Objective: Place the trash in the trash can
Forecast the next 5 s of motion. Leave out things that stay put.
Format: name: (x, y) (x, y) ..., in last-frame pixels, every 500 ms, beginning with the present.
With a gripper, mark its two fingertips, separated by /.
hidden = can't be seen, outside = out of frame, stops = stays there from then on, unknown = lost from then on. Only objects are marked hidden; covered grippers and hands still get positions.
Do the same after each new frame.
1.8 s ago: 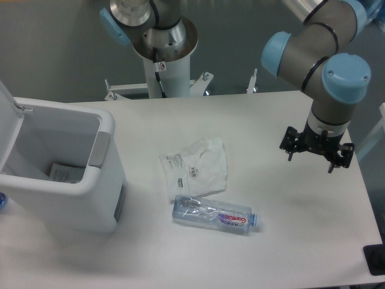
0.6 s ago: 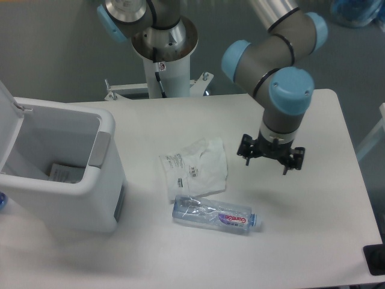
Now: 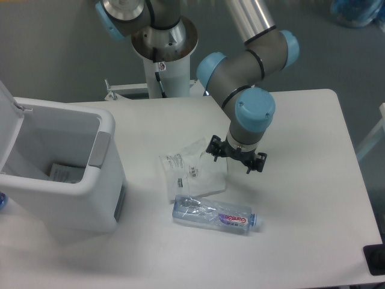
white plastic bag: (196, 169) (196, 169) (196, 169) (196, 169) (196, 169) (194, 166) (192, 163) (190, 160) (197, 159) (206, 160) (206, 157)
gripper: (247, 171)/(217, 160) (222, 155)/(194, 143) (209, 138)/(182, 127) (211, 143)/(183, 133) (207, 151)/(183, 144) (201, 150)/(188, 147) (195, 148)/(194, 147) (196, 142)/(196, 142) (206, 135)/(206, 135) (214, 139)/(214, 139) (216, 139)/(216, 139)

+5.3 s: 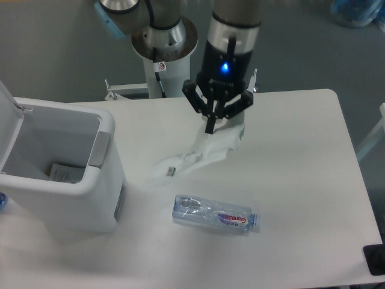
white plastic bag: (202, 152) (148, 110) (82, 105) (52, 120) (49, 149) (57, 159) (65, 170) (67, 173) stops
gripper: (210, 132)/(210, 132) (172, 92)/(172, 92) (111, 88)/(111, 88) (77, 105)/(77, 105) (93, 133)/(68, 118) (126, 133)/(85, 112) (216, 171)/(172, 157) (235, 201)/(198, 181) (214, 209)/(190, 183) (198, 208)/(182, 180) (196, 210)/(183, 182)

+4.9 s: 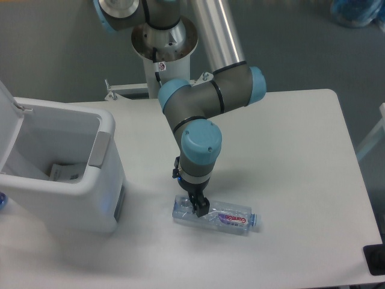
clear plastic bottle: (215, 214) (215, 214) (216, 217) (218, 217) (219, 216) (218, 216) (206, 216) (177, 197) (115, 155) (54, 114) (31, 122)
gripper: (196, 210)/(183, 181) (193, 221)/(180, 193) (189, 228)/(177, 200) (189, 230)/(177, 209) (191, 234)/(179, 216) (194, 240)/(178, 222) (200, 236)/(172, 220) (173, 209)/(139, 189) (109, 165)/(72, 140) (29, 108)/outside outside

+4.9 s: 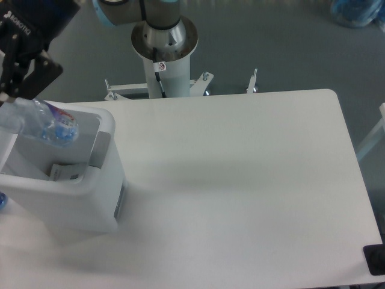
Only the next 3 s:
clear plastic bottle: (31, 120) (30, 126) (31, 144) (54, 163) (64, 172) stops
gripper: outside outside outside (5, 123)/outside (120, 126)/(69, 95) (265, 130)/(214, 115) (326, 153)/(281, 149)

